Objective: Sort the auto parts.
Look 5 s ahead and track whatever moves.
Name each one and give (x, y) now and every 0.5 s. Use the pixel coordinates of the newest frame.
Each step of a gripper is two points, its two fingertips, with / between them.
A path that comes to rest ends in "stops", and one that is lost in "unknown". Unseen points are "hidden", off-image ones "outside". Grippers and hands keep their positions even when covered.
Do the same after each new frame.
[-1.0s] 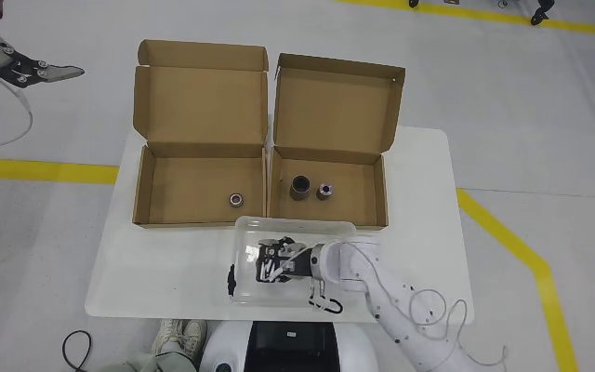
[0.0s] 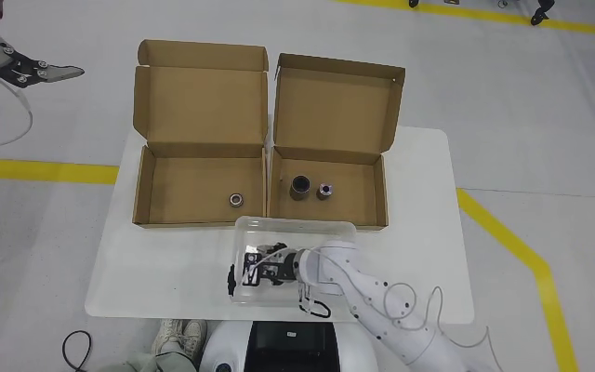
tapered roller bearing: hidden hidden hidden (251, 223) (244, 190) (235, 150) (247, 106) (257, 101) (262, 118) (263, 148) (257, 164)
robot's right gripper: (260, 279)/(263, 252) (259, 265)/(259, 261) (254, 255)/(255, 251) (245, 233)/(247, 228) (240, 200)/(242, 194) (229, 166)/(231, 158) (240, 124)/(244, 115) (256, 116)/(260, 106) (254, 134)/(257, 126) (258, 159)/(260, 153) (253, 172)/(255, 168)

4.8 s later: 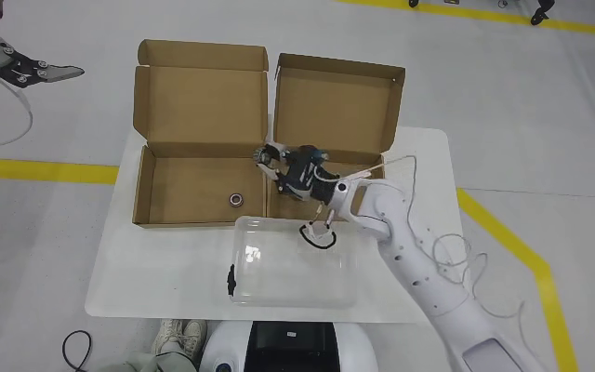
tapered roller bearing: (262, 156) (250, 176) hidden hidden hidden (241, 183) stops
robot's right gripper: (257, 165)/(259, 160) (246, 182)/(247, 178) (233, 187)/(235, 183) (227, 193)/(235, 176) (214, 191)/(222, 169) (221, 186)/(230, 161) (273, 190)/(288, 161) (327, 199)/(358, 165) (383, 228)/(436, 193) (400, 240)/(461, 208) (400, 240)/(461, 207)

